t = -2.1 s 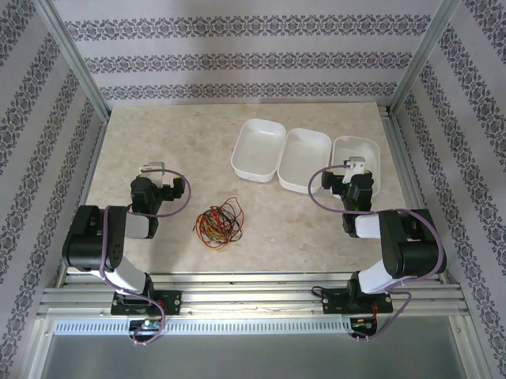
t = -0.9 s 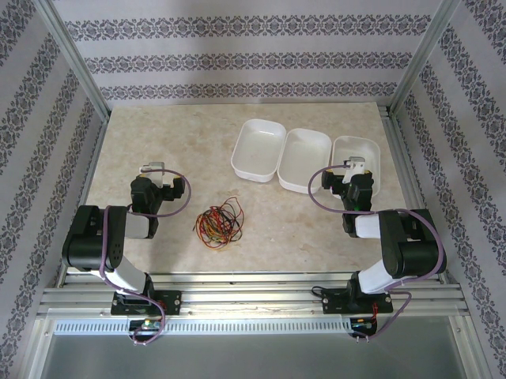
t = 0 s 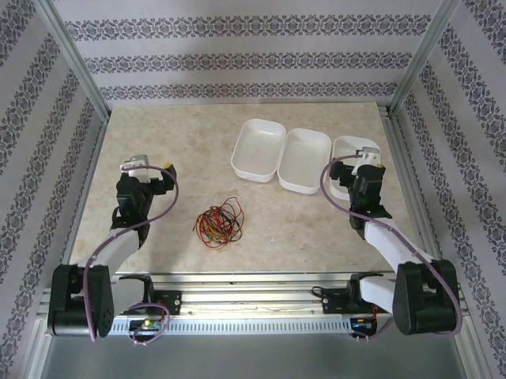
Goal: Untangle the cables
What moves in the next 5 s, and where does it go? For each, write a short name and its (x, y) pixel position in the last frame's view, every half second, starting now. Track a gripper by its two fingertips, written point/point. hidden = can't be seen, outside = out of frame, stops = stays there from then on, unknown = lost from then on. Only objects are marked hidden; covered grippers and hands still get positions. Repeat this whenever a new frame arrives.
tangled multicolored cable bundle: (219, 225) (219, 225) (219, 225) (222, 225) (231, 221) (238, 218) (241, 216) stops
red cable: (225, 220) (225, 220) (225, 220) (227, 220) (236, 217) (243, 212) (246, 208) (249, 204) (253, 201) (258, 195) (262, 192)
red cable: (218, 226) (218, 226) (218, 226) (222, 225) (231, 220) (238, 217) (241, 215) (243, 212) stops
red cable: (216, 223) (216, 223) (216, 223) (219, 222) (229, 217) (236, 214) (238, 212) (241, 210) stops
robot's left gripper: (140, 167)/(168, 165) (151, 192)/(176, 184) (185, 228)/(208, 219) (201, 226)/(214, 221) (214, 219)/(220, 217) (224, 212)/(233, 210) (228, 210)/(235, 209) (232, 209)/(236, 208) (231, 207)/(233, 207) (226, 205)/(231, 204) (224, 206)/(229, 204)
robot's right gripper: (340, 159)/(369, 164) (292, 170)/(319, 167) (256, 201)/(275, 197) (240, 204)/(252, 202) (247, 203)/(255, 202) (259, 205)/(260, 205) (265, 192)/(265, 192) (272, 185)/(273, 184) (282, 179)/(282, 179) (295, 173)/(296, 173) (300, 173)/(301, 173)

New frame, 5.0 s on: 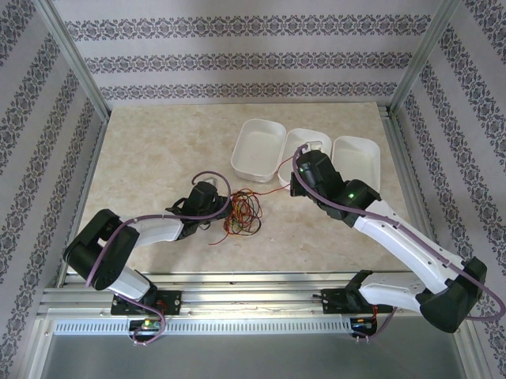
red cable: (262, 192) (278, 181) (295, 171) (311, 160) (351, 149) (376, 135) (385, 127) (376, 138) (357, 161) (354, 168) (351, 168)
robot's right gripper: (300, 172)/(301, 172) (311, 165)/(311, 165) (324, 154)/(324, 154) (349, 136)/(350, 136) (382, 116)/(383, 116) (405, 82)/(406, 82) (424, 73)/(425, 73) (393, 107)/(394, 107) (374, 157)/(375, 157) (381, 162)/(382, 162) (370, 160)/(371, 160)

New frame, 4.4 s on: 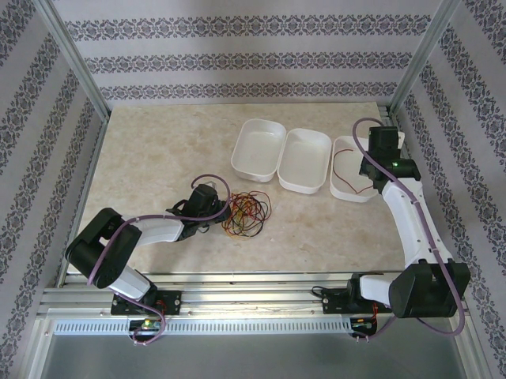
robot's right gripper: (381, 165)/(382, 165) (372, 160)/(372, 160) (362, 164)/(363, 164) (355, 162)/(358, 163) (355, 161)/(368, 165) (361, 167)/(373, 171) (352, 181)/(360, 184) (360, 184)/(361, 184) (358, 182)/(365, 184) (365, 168)/(378, 173) (299, 181)/(310, 181)

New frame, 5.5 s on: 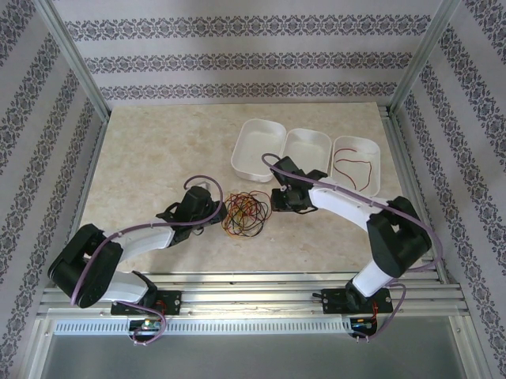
red cable: (249, 209) (249, 209) (250, 208) (251, 206) (252, 205) (258, 198) (266, 192) (275, 186) (281, 180) (295, 170) (321, 160)
robot's left gripper: (216, 210)/(223, 208) (216, 208)/(224, 206) (219, 215)/(227, 213) (222, 215)/(228, 214) stops
robot's right gripper: (276, 205)/(286, 205) (270, 203)/(277, 202) (268, 204)/(274, 204) (269, 205)/(270, 205) (273, 195)/(273, 195) (281, 185)/(281, 185) (294, 179)/(295, 179) (301, 174)/(302, 174) (305, 167)/(306, 167) (317, 154)/(317, 154) (345, 133)/(345, 133)

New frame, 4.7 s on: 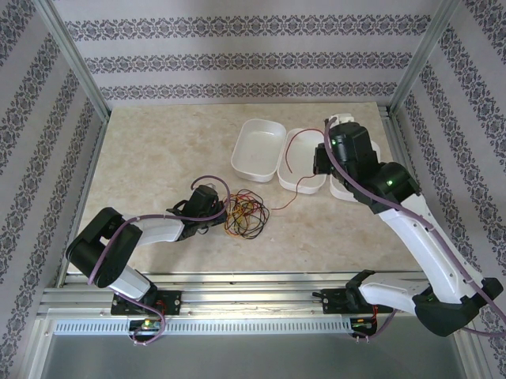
red cable: (301, 166) (334, 156) (367, 145) (375, 161) (373, 171) (361, 173) (357, 174) stops
robot's right gripper: (324, 147)/(325, 147) (367, 124)/(368, 124) (401, 120)/(402, 121) (407, 143)/(408, 143) (399, 162)/(400, 162) (383, 174)/(383, 174) (371, 167)/(372, 167) (364, 164)/(374, 167) (366, 160)/(379, 164) (350, 170)/(363, 174) (290, 193)/(300, 194)

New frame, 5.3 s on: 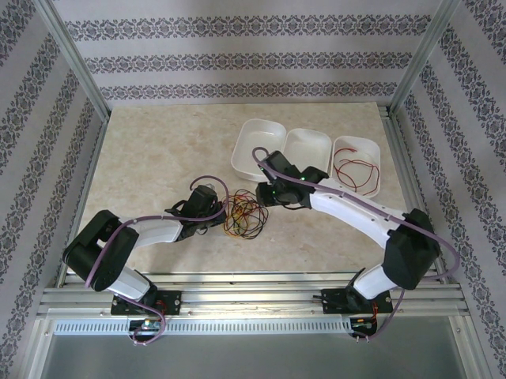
red cable: (241, 208) (244, 208) (245, 208) (245, 208) (245, 206) (244, 203) (243, 201) (243, 196) (242, 187) (253, 171) (284, 151)
robot's right gripper: (262, 196)/(270, 195) (238, 198)/(243, 197) (231, 201)/(235, 201) (232, 202)/(237, 203) (233, 204)/(234, 205) (233, 197)/(233, 197) (231, 187)/(232, 187) (230, 181)/(230, 181) (231, 172)/(231, 172) (233, 156)/(233, 156) (263, 138)/(264, 138)

